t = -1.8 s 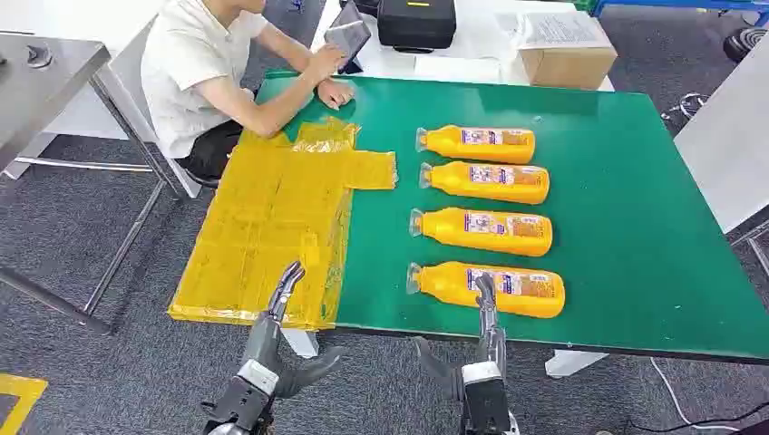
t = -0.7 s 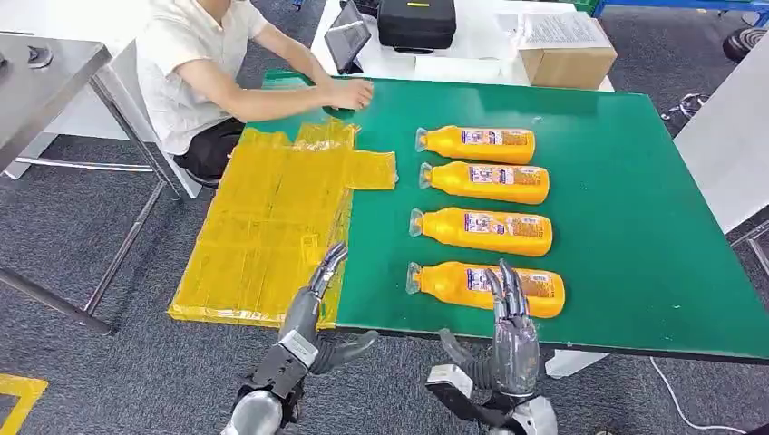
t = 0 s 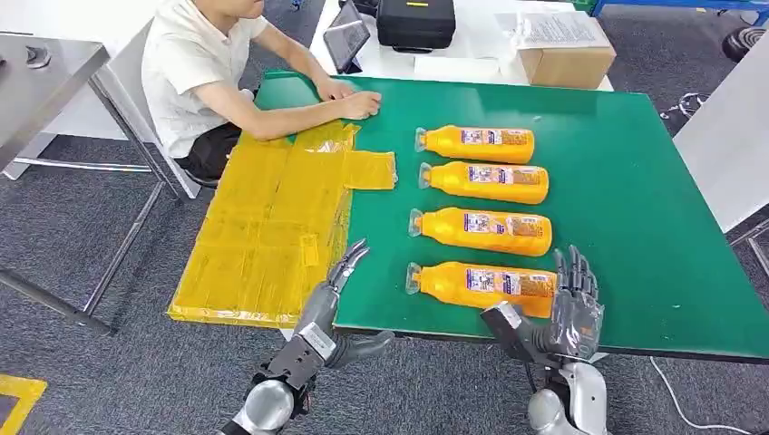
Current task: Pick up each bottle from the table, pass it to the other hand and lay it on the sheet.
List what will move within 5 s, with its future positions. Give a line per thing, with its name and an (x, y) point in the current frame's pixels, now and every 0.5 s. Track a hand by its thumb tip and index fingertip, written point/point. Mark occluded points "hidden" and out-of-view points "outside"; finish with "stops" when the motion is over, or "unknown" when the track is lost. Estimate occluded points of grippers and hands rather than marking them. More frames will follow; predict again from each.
orange detergent bottle: (489, 288) (489, 288) (490, 284) (492, 280) (491, 278) (476, 282) (463, 272) (452, 253) (407, 255) (338, 279) (317, 278)
left robot hand: (393, 335)/(368, 245) (394, 332)/(370, 243) (396, 330)/(371, 241) (398, 329)/(373, 240) (396, 325)/(370, 237) (386, 313)/(351, 233) (375, 307)/(342, 238) (364, 306)/(340, 247) (359, 302)/(339, 240) (356, 298)/(345, 221) (346, 294)/(342, 221)
right robot hand: (502, 309)/(558, 251) (505, 315)/(544, 264) (516, 314)/(544, 265) (526, 312)/(545, 266) (526, 313)/(545, 268) (515, 323)/(532, 274) (503, 316)/(523, 267) (490, 299)/(519, 251) (451, 300)/(475, 248) (395, 322)/(408, 260) (375, 323)/(389, 262)

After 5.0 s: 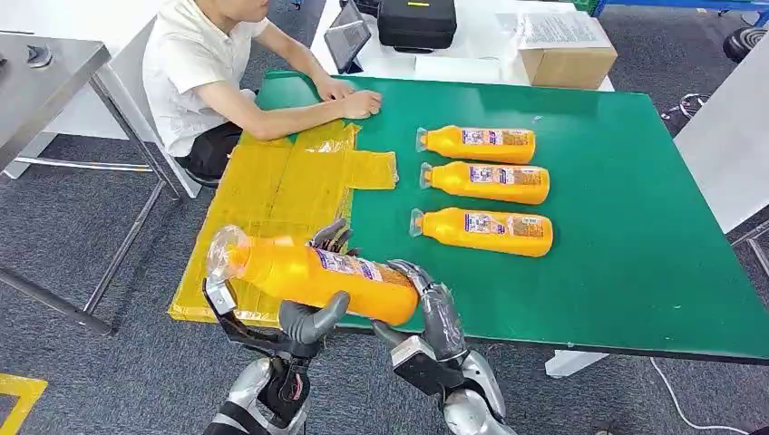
orange detergent bottle: (317, 278) (310, 278) (287, 245) (277, 232) (287, 247) (292, 246) (300, 252) (300, 252) (301, 241) (303, 187) (305, 132)
orange detergent bottle: (484, 231) (484, 231) (486, 231) (492, 245) (503, 270) stops
left robot hand: (346, 294)/(342, 221) (340, 294)/(315, 245) (314, 264)/(273, 220) (296, 253)/(263, 210) (293, 267)/(294, 217) (300, 272)/(303, 203) (317, 282)/(317, 213) (335, 275)/(319, 201) (342, 255)/(291, 170) (367, 276)/(321, 187) (393, 297)/(351, 204)
right robot hand: (375, 323)/(389, 262) (367, 352)/(383, 264) (400, 331)/(445, 257) (421, 317)/(482, 250) (423, 314)/(483, 247) (422, 316)/(481, 250) (423, 314)/(480, 249) (428, 318)/(482, 252) (445, 319)/(496, 255) (482, 311)/(525, 251) (519, 303)/(554, 246)
human hand on the left: (373, 93)/(382, 96) (373, 93)/(382, 96) (408, 168)/(410, 181) (434, 222)/(429, 240) (425, 206)/(419, 221) (347, 81)/(355, 83) (344, 80)/(352, 83) (343, 80)/(352, 84) (337, 82)/(345, 87) (308, 98)/(319, 106) (279, 113)/(292, 125)

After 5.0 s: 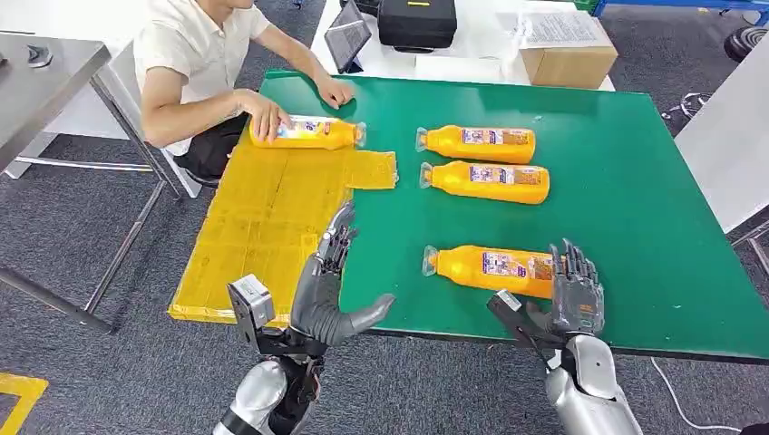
orange detergent bottle: (503, 270) (500, 266) (497, 262) (497, 260) (500, 262) (484, 253) (450, 251) (356, 278) (315, 288) (305, 275) (285, 262)
left robot hand: (393, 297)/(351, 204) (402, 298)/(368, 208) (412, 299)/(386, 213) (416, 298)/(389, 214) (415, 294)/(387, 211) (386, 306)/(339, 222) (365, 319)/(307, 237) (372, 327)/(332, 259) (361, 309)/(328, 232) (340, 296)/(310, 244) (323, 276)/(282, 239)
right robot hand: (519, 303)/(554, 246) (513, 296)/(543, 239) (507, 288)/(532, 231) (507, 286)/(523, 240) (512, 287)/(526, 243) (491, 290)/(513, 246) (459, 296)/(483, 250) (388, 318)/(396, 258) (354, 338)/(357, 264) (329, 351)/(349, 263) (333, 353)/(352, 286)
human hand on the left: (279, 113)/(292, 125) (317, 129)/(329, 139) (356, 145)/(365, 153) (356, 147)/(365, 154) (358, 148)/(368, 155) (357, 144)/(367, 150) (357, 142)/(367, 147) (357, 143)/(367, 150) (357, 142)/(367, 149) (370, 145)/(377, 154) (434, 159)/(431, 179)

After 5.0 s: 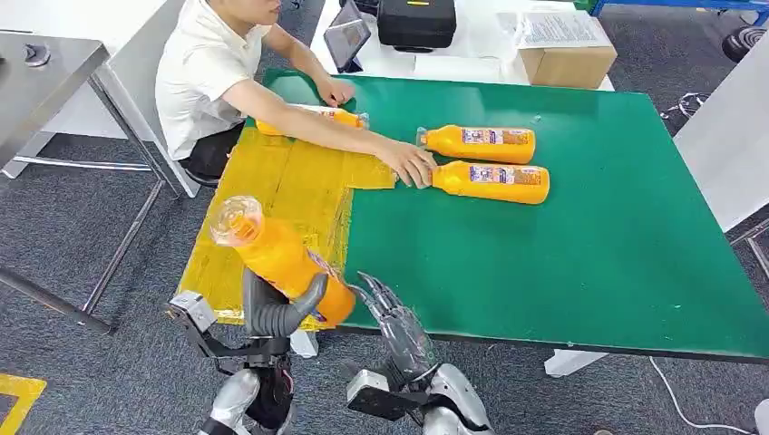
orange detergent bottle: (285, 262) (290, 266) (295, 270) (300, 273) (302, 272) (303, 270) (303, 249) (304, 227) (310, 163) (311, 153) (309, 153)
orange detergent bottle: (487, 181) (490, 223) (494, 264) (495, 273) (495, 273) (495, 273) (495, 273) (495, 273) (495, 265) (497, 258) (490, 256)
left robot hand: (323, 276)/(282, 239) (316, 283)/(297, 242) (309, 291)/(311, 246) (328, 312)/(338, 246) (345, 301)/(337, 221) (359, 268)/(316, 180) (397, 303)/(362, 204) (434, 338)/(408, 227) (440, 337)/(413, 225) (443, 338)/(417, 224) (415, 306)/(367, 204)
right robot hand: (333, 353)/(352, 286) (404, 334)/(432, 265) (476, 314)/(512, 244) (494, 304)/(527, 237) (473, 312)/(502, 245) (465, 310)/(507, 249) (492, 306)/(517, 246) (519, 303)/(526, 244) (515, 292)/(534, 234) (518, 288)/(537, 239) (513, 291)/(527, 248)
human hand on the left: (434, 159)/(431, 179) (426, 160)/(426, 177) (417, 162)/(422, 176) (400, 159)/(408, 175) (393, 157)/(402, 175) (394, 156)/(402, 174) (340, 176)/(348, 195) (286, 196)/(294, 216) (291, 136)/(301, 152) (308, 178)/(315, 191) (311, 192)/(316, 205)

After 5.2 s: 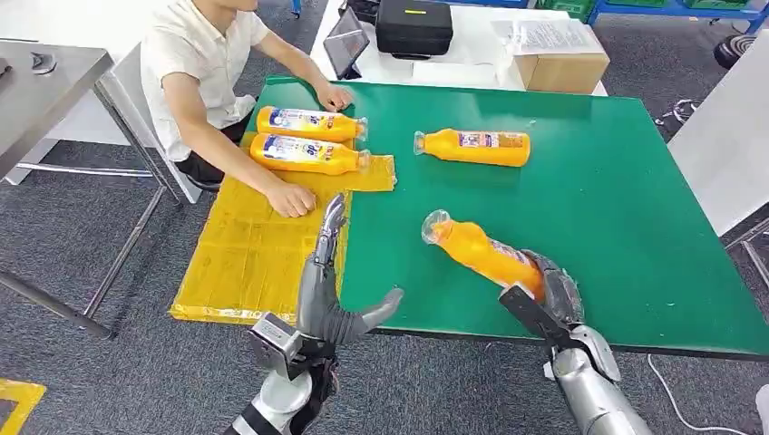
orange detergent bottle: (487, 255) (484, 254) (460, 248) (363, 273) (329, 286) (322, 291) (317, 283) (310, 274) (301, 272) (291, 270) (294, 267)
orange detergent bottle: (475, 147) (475, 147) (478, 144) (478, 144) (478, 144) (478, 144) (478, 144) (479, 154) (482, 200) (484, 247) (487, 267)
left robot hand: (400, 291)/(341, 195) (383, 281)/(317, 195) (364, 318)/(329, 250) (379, 316)/(335, 254) (373, 315)/(339, 239) (358, 307)/(340, 251) (353, 296)/(321, 252) (347, 288)/(303, 248) (328, 292)/(303, 246) (308, 295)/(304, 244) (308, 293)/(316, 241)
right robot hand: (509, 293)/(521, 251) (505, 294)/(517, 254) (470, 297)/(487, 248) (399, 317)/(405, 257) (372, 334)/(372, 271) (359, 332)/(366, 276) (348, 346)/(365, 277) (346, 360)/(372, 278) (385, 349)/(410, 278) (423, 339)/(448, 278) (437, 336)/(460, 279)
human hand on the left: (310, 192)/(315, 205) (308, 191)/(314, 204) (311, 189)/(316, 201) (311, 188)/(316, 200) (311, 187)/(316, 199) (311, 187)/(317, 199) (368, 156)/(375, 168) (424, 126)/(432, 138) (421, 134)/(429, 147) (419, 141)/(426, 156) (405, 106)/(413, 119)

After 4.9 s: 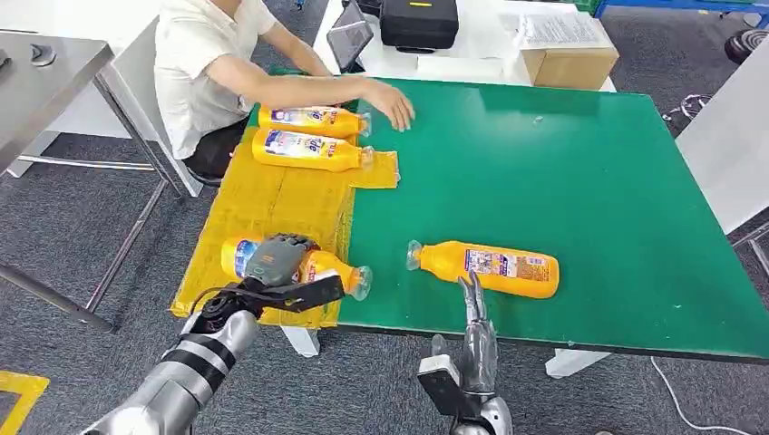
orange detergent bottle: (293, 267) (300, 270) (305, 272) (306, 272) (307, 271) (306, 272) (306, 260) (299, 189) (304, 182) (306, 177) (305, 173)
left robot hand: (305, 292)/(314, 242) (317, 299)/(328, 237) (333, 312)/(347, 241) (354, 330)/(369, 249) (382, 335)/(387, 240) (429, 350)/(422, 242) (436, 348)/(430, 239) (443, 347)/(437, 238) stops
right robot hand: (437, 335)/(460, 279) (436, 338)/(458, 281) (435, 338)/(457, 281) (433, 337)/(455, 280) (432, 340)/(459, 280) (485, 318)/(518, 257) (524, 290)/(537, 226) (514, 293)/(526, 233) (511, 300)/(525, 242) (515, 296)/(524, 250) (525, 291)/(532, 247)
human hand on the left: (406, 106)/(413, 119) (401, 105)/(410, 117) (398, 105)/(407, 117) (398, 105)/(407, 117) (388, 124)/(391, 138) (309, 222)/(290, 250) (287, 224)/(284, 244) (281, 167)/(263, 184) (291, 144)/(294, 165) (292, 133)/(304, 155) (269, 154)/(274, 173)

